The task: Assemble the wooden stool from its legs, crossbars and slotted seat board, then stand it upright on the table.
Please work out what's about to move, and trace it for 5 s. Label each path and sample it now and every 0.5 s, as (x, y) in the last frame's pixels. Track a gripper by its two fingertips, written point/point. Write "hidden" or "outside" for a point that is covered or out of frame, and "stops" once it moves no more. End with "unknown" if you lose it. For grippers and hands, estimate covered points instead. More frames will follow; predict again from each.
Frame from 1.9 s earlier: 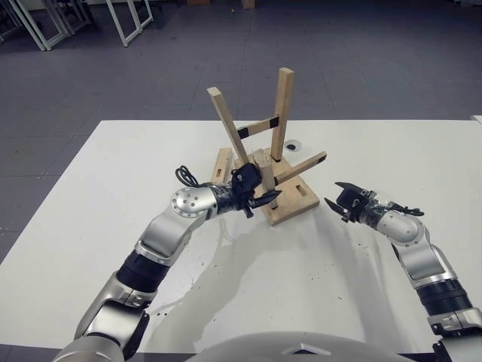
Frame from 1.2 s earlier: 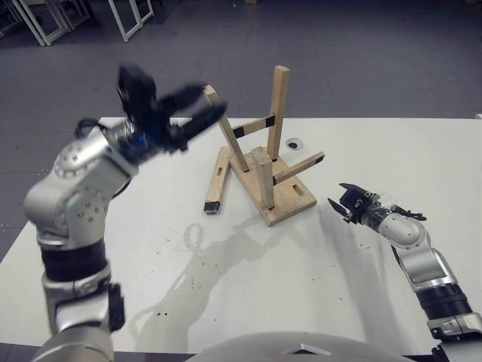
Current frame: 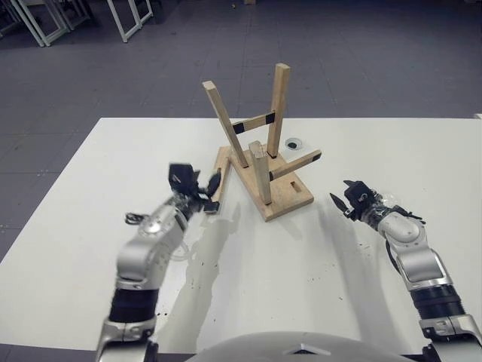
wooden stool assembly: (267, 159) (267, 159) (267, 159) (267, 159) (267, 159) (267, 159) (267, 159) (264, 160) (257, 161) (255, 162) (268, 160)
slotted wooden leg: (218, 180) (218, 180) (262, 139) (305, 97) (349, 55) (353, 52) (360, 83) (347, 153) (320, 161) (300, 168) (304, 166)
left gripper: (220, 168)/(199, 171) (219, 198)/(203, 198) (240, 174)/(224, 171) (261, 150)/(244, 144) (282, 126)/(264, 117) (267, 122)/(253, 111) (235, 138)/(225, 132) (231, 191)/(213, 186) (229, 193)/(213, 185) (237, 182)/(223, 166) (287, 116)/(275, 78)
right gripper: (330, 193)/(343, 180) (329, 192)/(343, 180) (320, 156)/(322, 151) (312, 119)/(300, 122) (303, 83)/(278, 93) (305, 64)/(295, 73) (328, 83)/(326, 91) (317, 168)/(325, 165) (292, 182)/(300, 172) (272, 192)/(281, 177) (277, 189)/(286, 176)

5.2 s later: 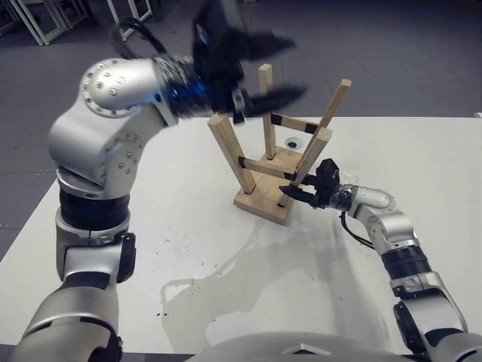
slotted wooden leg: (306, 166) (304, 170) (303, 175) (301, 180) (299, 184) (296, 181) (293, 178) (292, 176) stops
left gripper: (307, 90)/(295, 43) (296, 128)/(291, 97) (286, 166)/(286, 151) (279, 191)/(283, 185) (280, 193)/(284, 187) (277, 191)/(281, 185) (275, 189)/(279, 182) (238, 137)/(235, 130) (180, 52)/(164, 46) (148, 39)/(130, 38) (175, 74)/(159, 74)
right gripper: (279, 188)/(288, 175) (277, 192)/(288, 178) (276, 195)/(287, 181) (275, 200)/(286, 185) (274, 203)/(285, 188) (272, 201)/(283, 186) (270, 199)/(281, 184) (281, 192)/(292, 175) (300, 182)/(311, 162) (286, 113)/(298, 98) outside

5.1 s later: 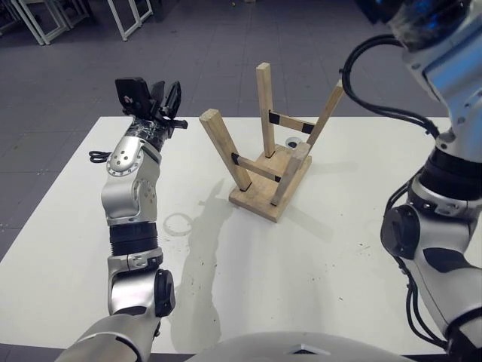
wooden stool assembly: (269, 154) (269, 155) (269, 157) (270, 158) (270, 159) (271, 162) (276, 174) (265, 174) (265, 175) (265, 176) (269, 167)
slotted wooden leg: (291, 173) (300, 172) (309, 170) (317, 168) (320, 167) (323, 163) (325, 149) (301, 138) (301, 139) (302, 140) (308, 148)
left gripper: (178, 81)/(163, 81) (195, 107)/(182, 101) (212, 134)/(201, 121) (229, 161)/(221, 142) (231, 169)/(221, 152) (236, 168)/(227, 157) (242, 131)/(242, 140) (206, 117)/(209, 134) (213, 152)/(213, 158) (220, 188)/(216, 183) (225, 190)/(219, 184)
right gripper: outside outside outside (268, 149)/(279, 124) (292, 164)/(302, 145) (312, 168)/(319, 158) (326, 129)/(320, 140) (347, 116)/(340, 132) (330, 148)/(327, 152) (313, 180)/(315, 173) (308, 179)/(315, 172)

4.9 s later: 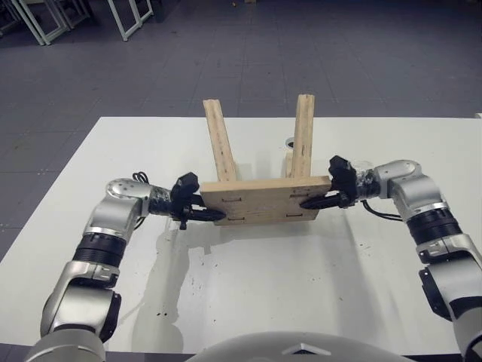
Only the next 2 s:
wooden stool assembly: (264, 177) (281, 135) (269, 126) (271, 124) (271, 130)
slotted wooden leg: (303, 140) (321, 169) (306, 161) (309, 160) (311, 166)
left gripper: (226, 216)/(219, 202) (220, 109)/(217, 129) (202, 83)/(202, 119) (156, 69)/(144, 84) (251, 63)/(219, 66)
right gripper: (299, 205)/(306, 190) (333, 98)/(336, 117) (331, 71)/(329, 104) (365, 36)/(367, 58) (279, 63)/(305, 66)

